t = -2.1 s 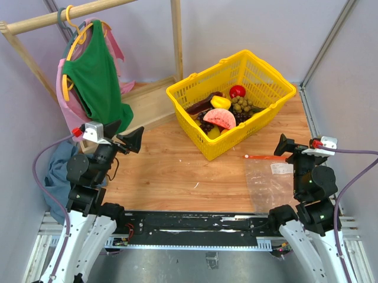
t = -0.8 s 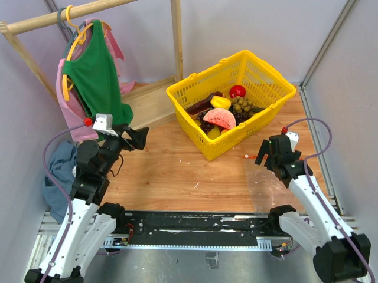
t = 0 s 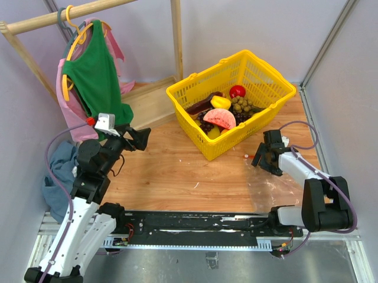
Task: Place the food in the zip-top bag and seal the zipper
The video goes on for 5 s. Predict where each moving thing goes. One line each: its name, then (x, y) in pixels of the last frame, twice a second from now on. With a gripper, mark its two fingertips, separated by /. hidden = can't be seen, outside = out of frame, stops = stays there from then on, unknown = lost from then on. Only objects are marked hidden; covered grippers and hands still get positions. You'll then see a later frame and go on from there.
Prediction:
clear zip-top bag with orange zipper: (275, 184) (271, 182) (263, 177) (252, 172) (237, 177) (229, 183) (226, 186) (224, 187) (211, 182) (177, 164) (162, 148)
robot's left gripper: (131, 125)/(150, 128) (136, 127)/(155, 131) (153, 134)/(168, 135) (172, 147)/(184, 148) (185, 153)/(194, 153) (195, 162)/(204, 162) (200, 164)/(206, 163) (206, 168)/(209, 168) (199, 160)/(199, 160) (168, 149)/(168, 149) (156, 133)/(156, 133)
robot's right gripper: (256, 166)/(271, 173) (263, 169)/(263, 170) (253, 162)/(253, 162) (240, 165)/(240, 165) (224, 173)/(224, 173) (215, 181)/(215, 180) (212, 184)/(213, 184) (212, 183)/(212, 183) (211, 183)/(216, 174) (212, 170)/(225, 154) (202, 139)/(220, 123)

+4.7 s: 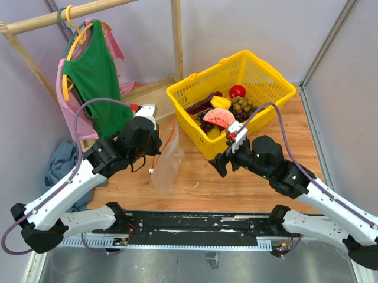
clear zip-top bag with orange zipper: (167, 157) (157, 140) (164, 144) (166, 144) (165, 145) (169, 149) (174, 152) (173, 150) (171, 147) (169, 146) (168, 145)
yellow plastic basket: (230, 103) (231, 103) (240, 95) stops
watermelon slice: (220, 119) hidden (231, 110) (231, 109) (233, 110) (232, 110) (232, 110) hidden (232, 110) (232, 111) (229, 111)
yellow bell pepper: (220, 103) (221, 102) hidden (229, 94) stops
orange-yellow mango: (228, 132) hidden hidden hidden hidden hidden (242, 123) hidden (242, 123) stops
robot's left gripper: (161, 142)/(161, 142) (157, 129)/(157, 129) (168, 134)/(168, 134) (172, 135)/(172, 135) (173, 136)/(173, 136) (166, 136)/(167, 136) (156, 134)/(156, 134) (159, 134)/(159, 134) (156, 127)/(156, 127) (157, 132)/(157, 132) (157, 132)/(157, 132)
robot's right gripper: (209, 159)/(225, 142) (203, 136)/(221, 122) (220, 126)/(241, 116) (212, 131)/(233, 122) (184, 131)/(205, 124) (183, 148)/(200, 141) (195, 155)/(209, 147) (187, 141)/(204, 127) (216, 105)/(235, 96) (227, 104)/(243, 98) (225, 118)/(238, 111)

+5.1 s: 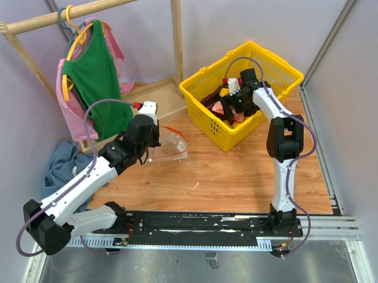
clear zip-top bag with orange zipper: (168, 145) (168, 146) (169, 146) (172, 147) (175, 151) (175, 153) (175, 155) (174, 156) (173, 157) (170, 155) (166, 152)
watermelon slice: (228, 111) (230, 109) (235, 96) (208, 123) (197, 150) (190, 156) (184, 155) (180, 155) (173, 156) (169, 156) (165, 156)
robot's left gripper: (157, 132)/(157, 132) (159, 132)/(159, 132) (162, 132)/(162, 132) (165, 133)/(165, 133) (167, 137)/(167, 137) (171, 139)/(171, 139) (174, 141)/(174, 141) (174, 145)/(174, 145) (174, 144)/(174, 144) (171, 143)/(171, 143) (161, 142)/(161, 142)
robot's right gripper: (225, 119)/(237, 112) (229, 116)/(239, 110) (234, 102)/(248, 95) (212, 125)/(226, 115) (200, 158)/(213, 148) (189, 165)/(202, 155) (181, 163)/(194, 154) (179, 163)/(195, 154) (184, 156)/(200, 146) (190, 155)/(194, 152) (186, 140)/(186, 139)

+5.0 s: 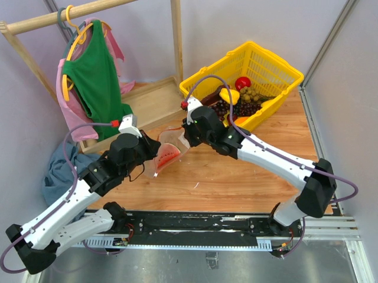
clear zip-top bag with orange zipper: (166, 152) (168, 149) (168, 149) (172, 143) stops
yellow bell pepper: (229, 96) hidden hidden (229, 96) (229, 96) (229, 95) (229, 91) (230, 84) (217, 90) (192, 112) (178, 131)
robot's left gripper: (159, 142)/(159, 142) (159, 133)/(159, 133) (158, 131)/(158, 131) (164, 126)/(164, 126) (165, 129)/(165, 129) stops
robot's right gripper: (185, 136)/(185, 135) (189, 123)/(189, 123) (191, 118)/(202, 111) (222, 102)/(238, 97) (222, 99)/(238, 91) (223, 101)/(237, 93) (227, 99)/(236, 93) (231, 94)/(242, 88) (225, 92)/(237, 85) (189, 124)/(196, 113) (179, 140)/(186, 129)

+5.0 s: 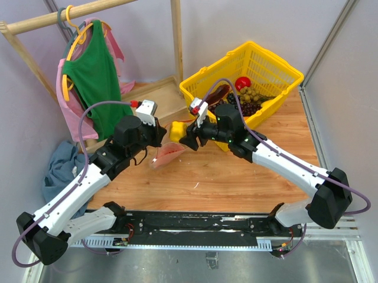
yellow bell pepper: (178, 131) (171, 145) (171, 146) stops
orange-yellow mango: hidden hidden hidden (242, 123) (242, 123) (240, 123) (239, 122) (239, 120) (243, 112) (236, 108) (201, 113)
robot's right gripper: (180, 140)/(187, 129) (181, 139)/(193, 123) (203, 105)/(220, 93) (229, 106)/(246, 100) (235, 124)/(250, 116) (236, 135)/(250, 127) (230, 133)/(244, 126) (230, 126)/(240, 120) (233, 113)/(245, 108) (226, 102)/(239, 95) (186, 126)/(194, 110)

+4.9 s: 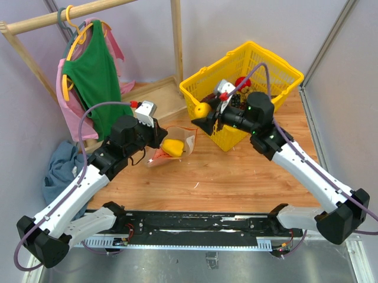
clear zip-top bag with orange zipper: (171, 146) (170, 147) (170, 148) (169, 149) (169, 151) (171, 150) (174, 148) (178, 148) (180, 148) (176, 146) (176, 135)
watermelon slice: (163, 156) (163, 156) (163, 156) (162, 157) (161, 157) (162, 159) (167, 160) (172, 161) (175, 161) (173, 161) (175, 155)
yellow bell pepper: (173, 147) (172, 148) (172, 148) (172, 147) (172, 146) (175, 147) (178, 144) (179, 142) (179, 141) (175, 142) (168, 133)
orange-yellow mango: (203, 111) (184, 128) (174, 140) (172, 149) (171, 157) (172, 159) (175, 158) (178, 159) (180, 161) (178, 161) (181, 148)
robot's left gripper: (167, 131)/(167, 131) (168, 132)/(168, 132) (168, 133)/(168, 133) (168, 133)/(168, 133) (167, 132)/(167, 132) (167, 132)/(167, 132) (165, 133)/(165, 133) (163, 137)/(164, 137) (166, 133)/(175, 134) (164, 134)/(164, 134) (161, 126)/(161, 126)
robot's right gripper: (192, 120)/(201, 105) (167, 143)/(171, 126) (167, 147)/(171, 131) (167, 151)/(171, 130) (178, 138)/(190, 122) (188, 144)/(197, 141) (192, 132)/(192, 132) (189, 123)/(190, 123) (188, 125)/(189, 125) (186, 123)/(191, 120) (204, 104)/(217, 97)

